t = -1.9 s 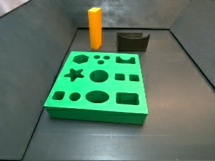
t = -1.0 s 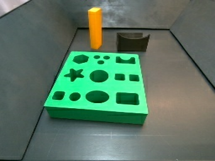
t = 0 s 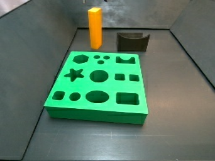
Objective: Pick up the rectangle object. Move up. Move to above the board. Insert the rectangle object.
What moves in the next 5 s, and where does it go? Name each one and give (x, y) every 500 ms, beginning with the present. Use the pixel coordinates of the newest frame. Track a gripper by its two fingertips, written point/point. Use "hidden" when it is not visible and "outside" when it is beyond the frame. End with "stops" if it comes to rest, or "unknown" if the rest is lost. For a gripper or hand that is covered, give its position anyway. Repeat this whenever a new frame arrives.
orange rectangular block: (95, 28) (95, 28) (95, 28) (95, 28) (95, 28) (95, 28) (96, 28) (96, 27) (96, 26) (95, 20) (93, 11)
gripper: (106, 2)/(86, 3) (103, 1)/(86, 3) (96, 1)/(82, 4) (97, 3)/(84, 8) (104, 5)/(92, 10) (103, 10)/(91, 16) (98, 14)/(93, 17) (99, 13)/(93, 15) (98, 14)/(92, 16) (98, 5)/(92, 7) outside

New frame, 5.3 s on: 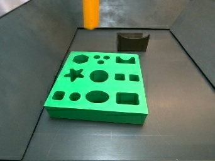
orange rectangular block: (91, 5) (91, 3) (90, 0) (90, 0) (90, 0) (90, 0) (90, 0) (90, 0) (90, 0) (91, 0) (93, 1)

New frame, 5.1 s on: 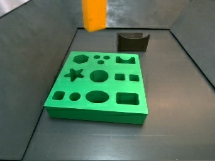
orange rectangular block: (94, 1) (99, 4) (98, 5) (98, 9) (102, 14) (112, 22) (123, 31) (128, 36) (132, 42) (135, 49) (139, 56)
gripper: outside outside outside outside outside outside outside (150, 14)/(127, 13) (148, 17)/(125, 16) (148, 27)/(125, 27) (150, 34)/(127, 34)

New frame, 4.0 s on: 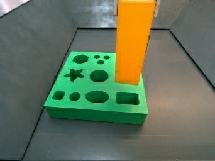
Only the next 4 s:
orange rectangular block: (132, 42) (135, 49) (139, 56) (140, 62) (137, 65) (134, 72) (131, 79) (129, 86) (129, 86)
gripper: (148, 17)/(125, 16) (148, 27)/(125, 27) (150, 34)/(127, 34) (155, 42)/(133, 42) (151, 46)/(130, 45) (148, 53)/(127, 52) (142, 70)/(123, 68) (141, 72)/(123, 70) (141, 73)/(122, 72)

